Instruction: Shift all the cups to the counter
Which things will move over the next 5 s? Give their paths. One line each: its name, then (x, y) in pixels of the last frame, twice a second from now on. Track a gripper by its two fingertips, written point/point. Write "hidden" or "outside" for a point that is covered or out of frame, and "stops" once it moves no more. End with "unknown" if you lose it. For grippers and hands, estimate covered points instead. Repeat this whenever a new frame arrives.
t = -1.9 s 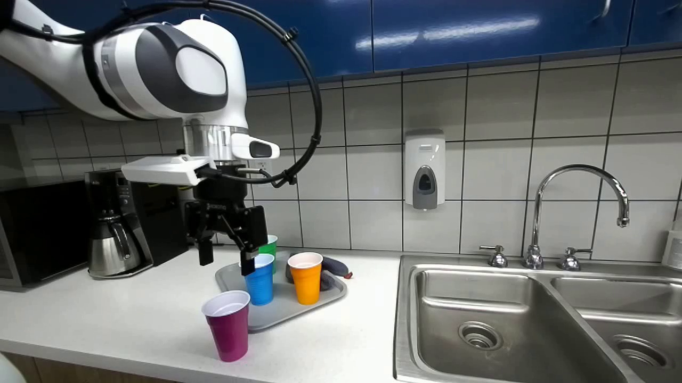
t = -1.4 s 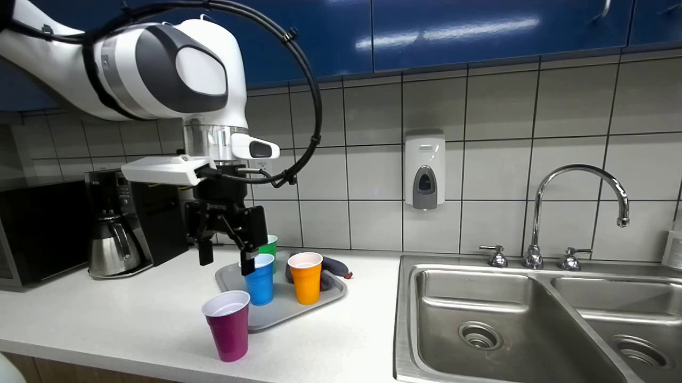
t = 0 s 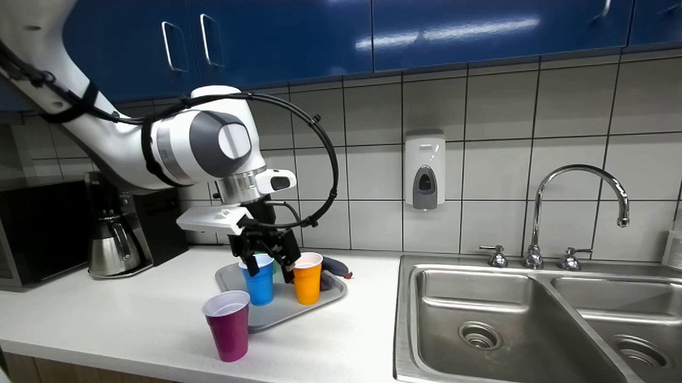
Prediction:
orange plastic cup: (306, 278) (306, 278) (306, 278) (306, 278) (306, 278) (306, 278) (305, 278) (307, 277) (312, 275) (313, 272) (314, 261)
gripper: (290, 279)/(255, 275) (312, 275)/(281, 270) (323, 268)/(295, 262) (328, 262)/(304, 254) (326, 269)/(304, 262) (323, 279)/(304, 271) (326, 281)/(307, 271) (326, 282)/(317, 277) (323, 278)/(323, 277) (324, 275)/(323, 275) (324, 263)/(323, 262)

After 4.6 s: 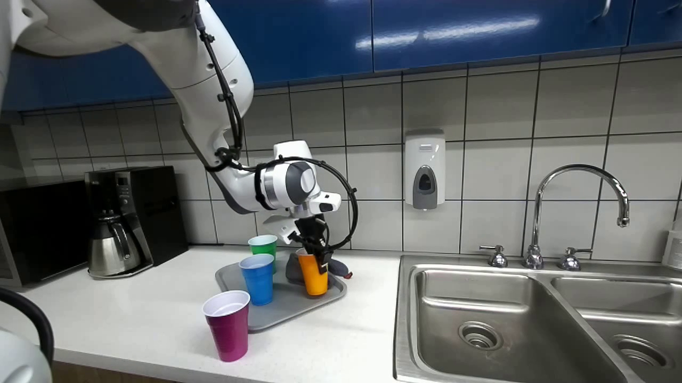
orange plastic cup: (313, 271) (314, 260) (319, 258) (324, 263) (332, 274) (338, 284) (340, 293) stops
gripper: (324, 273)/(323, 273) (324, 261)/(323, 261) (329, 258)/(328, 258) (334, 265)/(333, 264) (344, 277)/(343, 277) (351, 289)/(350, 288) (352, 297)/(351, 296) (351, 302)/(350, 301) (358, 304)/(345, 292) (364, 298)/(344, 280) (365, 289)/(345, 270)

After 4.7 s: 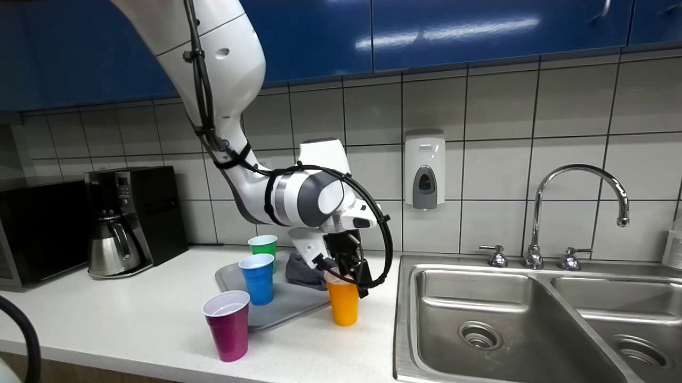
gripper: (364, 295)/(345, 277) (364, 284)/(344, 266) (354, 268)/(334, 251) (336, 256)/(315, 241) (317, 252)/(296, 238) (298, 249)/(277, 237) (286, 256)/(264, 245) (283, 266)/(261, 255) (282, 276)/(259, 264) (281, 280)/(261, 270) (275, 279)/(268, 275)

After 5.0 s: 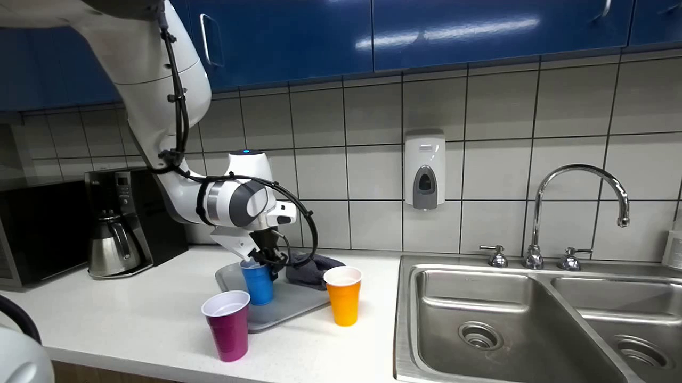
blue plastic cup: (258, 279) (260, 276) (263, 272) (267, 264) (271, 258) (274, 262) (277, 266) (279, 274) (285, 281) (293, 286) (298, 296)
gripper: (275, 279)/(268, 275) (272, 277)/(271, 276) (274, 271)/(274, 271) (277, 260)/(277, 259) (282, 256)/(282, 255) (284, 257)/(283, 257) (288, 266)/(288, 265) (290, 274)/(289, 273) (295, 281)/(294, 281) (305, 286)/(304, 285) (310, 297)/(309, 296)

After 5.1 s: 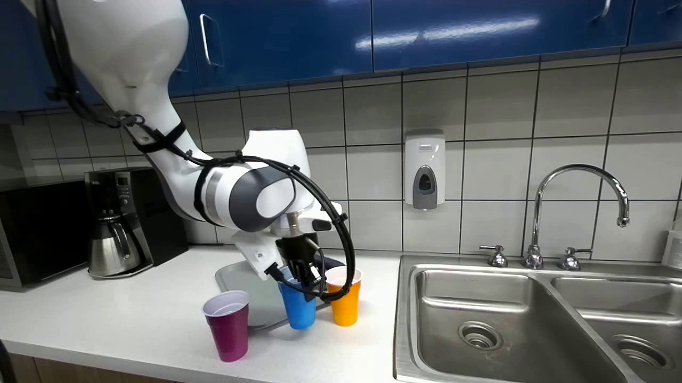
blue plastic cup: (298, 298) (297, 308) (296, 315) stops
gripper: (310, 299)/(310, 298) (309, 308)/(309, 307) (308, 314)/(308, 314) (308, 317)/(307, 317) (313, 322)/(301, 312) (318, 324)/(295, 303) (319, 318)/(296, 297) (321, 304)/(297, 284) (316, 286)/(292, 269) (303, 262)/(279, 248) (294, 249)/(271, 236)

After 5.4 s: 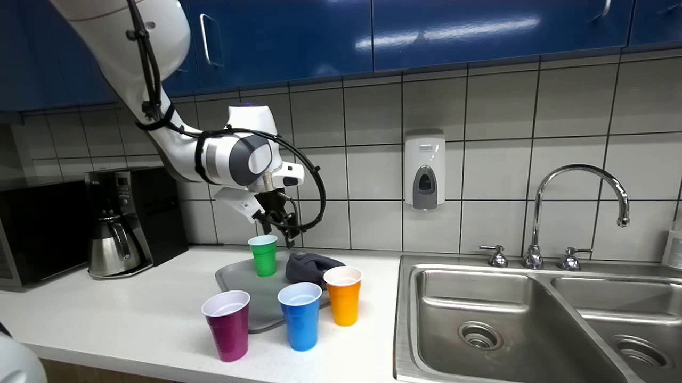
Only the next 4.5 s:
gripper: (291, 245)/(268, 234) (290, 244)/(267, 234) (288, 240)/(266, 231) (282, 242)/(260, 234) (280, 248)/(259, 241) (284, 255)/(263, 248) (282, 259)/(268, 254) (274, 257)/(273, 257) (273, 256)/(273, 256) (274, 249)/(273, 249)

